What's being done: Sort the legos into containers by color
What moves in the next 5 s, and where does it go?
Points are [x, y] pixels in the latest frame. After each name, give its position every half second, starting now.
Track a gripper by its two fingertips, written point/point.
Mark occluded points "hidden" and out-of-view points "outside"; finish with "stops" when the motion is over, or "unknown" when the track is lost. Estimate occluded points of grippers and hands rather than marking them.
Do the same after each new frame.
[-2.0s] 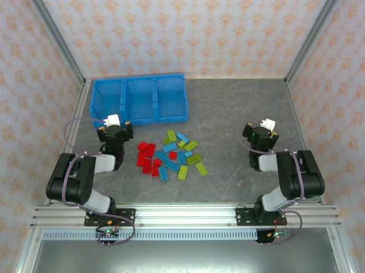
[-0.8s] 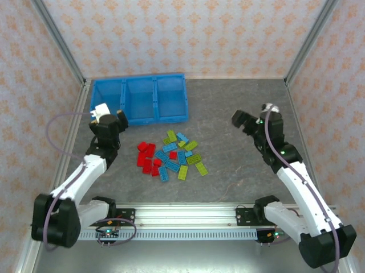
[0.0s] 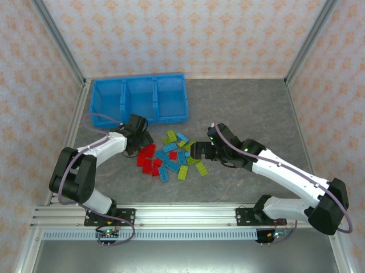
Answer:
small red brick: [143, 147] [143, 147] hidden hidden [107, 110] hidden [107, 110] stops
robot's left gripper: [135, 148]/[148, 141] [138, 149]/[146, 145] [122, 114]/[129, 111] [102, 99]/[109, 93] [101, 95]/[111, 87] [131, 128]/[146, 132] [129, 137]/[149, 144] [124, 136]/[145, 143] [122, 136]/[144, 143] [122, 136]/[144, 143] [115, 134]/[138, 140]
robot's right gripper: [194, 150]/[214, 150] [195, 149]/[215, 150] [198, 147]/[219, 148] [203, 145]/[223, 147] [202, 146]/[223, 147] [180, 137]/[194, 133] [182, 136]/[185, 135] [181, 123]/[189, 121] [178, 138]/[187, 136] [183, 134]/[188, 133] [168, 98]/[173, 97]

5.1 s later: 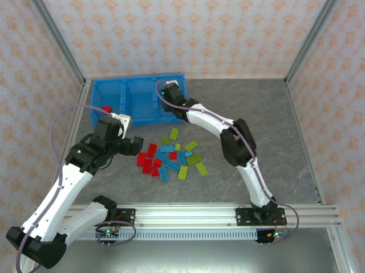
long red brick: [152, 150] [152, 150] [154, 147] [157, 144] stops
long red brick: [141, 159] [141, 159] [141, 160] [140, 160] [132, 147] [116, 116] [111, 106] [114, 115] hidden [114, 115] [114, 115]
long green brick: [174, 134] [174, 134] [174, 134] [174, 134] [174, 134] [174, 134] [174, 134] [174, 134] [174, 134] hidden [147, 103]
robot's left gripper: [115, 134]/[138, 140] [113, 134]/[137, 138] [127, 152]/[139, 150] [134, 157]/[145, 155] [135, 157]/[139, 156] [100, 105]/[104, 102] [99, 99]/[107, 94] [125, 113]/[136, 109] [126, 135]/[144, 139] [120, 135]/[140, 140] [110, 135]/[131, 138]
robot's right gripper: [167, 101]/[173, 99] [169, 102]/[178, 100] [186, 131]/[200, 127] [188, 142]/[203, 140] [187, 143]/[202, 141] [188, 140]/[204, 139] [194, 139]/[211, 139] [181, 137]/[197, 137] [168, 132]/[181, 132] [180, 136]/[185, 136] [157, 112]/[163, 111]

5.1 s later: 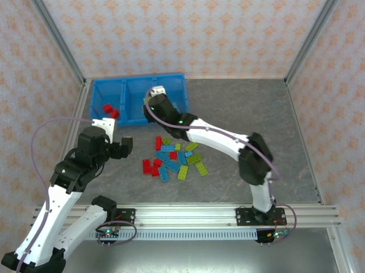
long red brick: [158, 143] [158, 143] [158, 143] [158, 143] [158, 143] [152, 140] [130, 121] [108, 102] [106, 104] [104, 105] [102, 106]
long green brick: [147, 103] hidden hidden [136, 107] stops
robot's left gripper: [106, 135]/[128, 138] [100, 136]/[123, 138] [106, 136]/[130, 135] [143, 142]/[158, 140] [153, 142]/[160, 141] [152, 141]/[156, 141] [108, 101]/[112, 99] [99, 97]/[107, 93] [131, 103]/[139, 102] [125, 134]/[137, 137] [122, 135]/[142, 141]
robot's right gripper: [147, 106]/[153, 105] [133, 108]/[143, 105] [139, 109]/[151, 105] [184, 155]/[199, 152] [187, 151]/[202, 150] [186, 150]/[202, 149] [187, 149]/[202, 148] [192, 146]/[208, 146] [185, 146]/[203, 143] [162, 139]/[175, 134] [165, 141]/[169, 139]

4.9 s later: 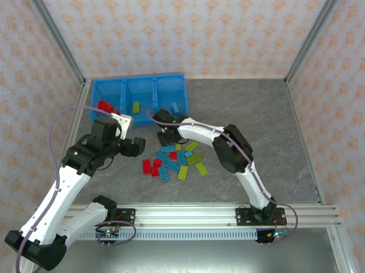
long green brick: [201, 168] [201, 168] [201, 168] [201, 168] [201, 168] [201, 168] [201, 168] hidden hidden hidden [139, 113]
robot's left gripper: [123, 135]/[142, 141] [109, 133]/[131, 137] [101, 133]/[124, 136] [102, 133]/[125, 136] [110, 133]/[132, 138] [118, 134]/[139, 141] [123, 134]/[142, 142] [127, 135]/[145, 145] [113, 132]/[134, 139] [110, 132]/[132, 138] [111, 134]/[135, 135]
robot's right gripper: [164, 141]/[170, 139] [155, 129]/[159, 126] [131, 106]/[136, 104] [132, 111]/[140, 108] [156, 109]/[167, 106] [190, 154]/[203, 153] [197, 168]/[207, 167] [200, 166]/[205, 166] [165, 121]/[169, 121] [138, 94]/[145, 92] [142, 94]/[154, 91]

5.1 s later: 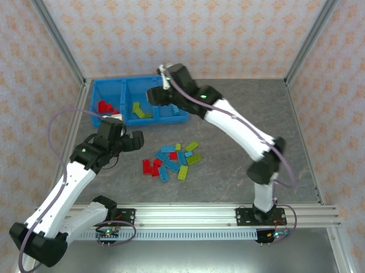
long red brick: [102, 106] [102, 106] [102, 106] [102, 106] [102, 106] [103, 111] [104, 116] stops
long red brick: [147, 166] [147, 166] [147, 166] [134, 143] [112, 105] [116, 99] stops
robot's left gripper: [116, 139]/[138, 136] [138, 162]/[151, 158] [140, 163]/[150, 160] [139, 155]/[144, 154] [103, 102]/[107, 99] [101, 95]/[109, 88] [148, 121]/[159, 121] [149, 141]/[161, 149] [144, 143]/[158, 152] [141, 142]/[156, 151] [130, 137]/[151, 150]
robot's right gripper: [150, 95]/[164, 91] [185, 147]/[201, 143] [183, 147]/[199, 145] [181, 150]/[196, 148] [186, 147]/[202, 145] [197, 149]/[214, 148] [193, 147]/[210, 146] [188, 161]/[204, 156] [186, 160]/[199, 157] [186, 161]/[197, 158] [175, 130]/[186, 128]

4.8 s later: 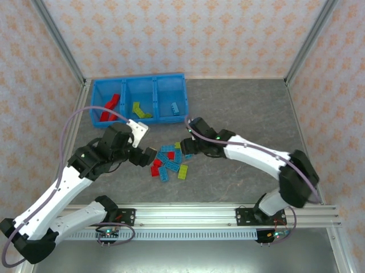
robot's left gripper: [135, 139]/[154, 150] [119, 134]/[142, 145] [116, 133]/[140, 143] [126, 136]/[149, 143] [144, 156]/[162, 161] [139, 157]/[158, 161] [137, 147]/[156, 153] [132, 147]/[152, 154] [133, 147]/[153, 154] [130, 146]/[150, 152] [122, 148]/[143, 150]
robot's right gripper: [185, 147]/[196, 144] [150, 110]/[161, 108] [135, 105]/[149, 98] [169, 120]/[185, 115] [184, 155]/[197, 151] [181, 152]/[190, 149] [182, 154]/[192, 151] [180, 158]/[190, 156] [185, 157]/[189, 156] [166, 103]/[171, 102] [164, 101]/[172, 100]

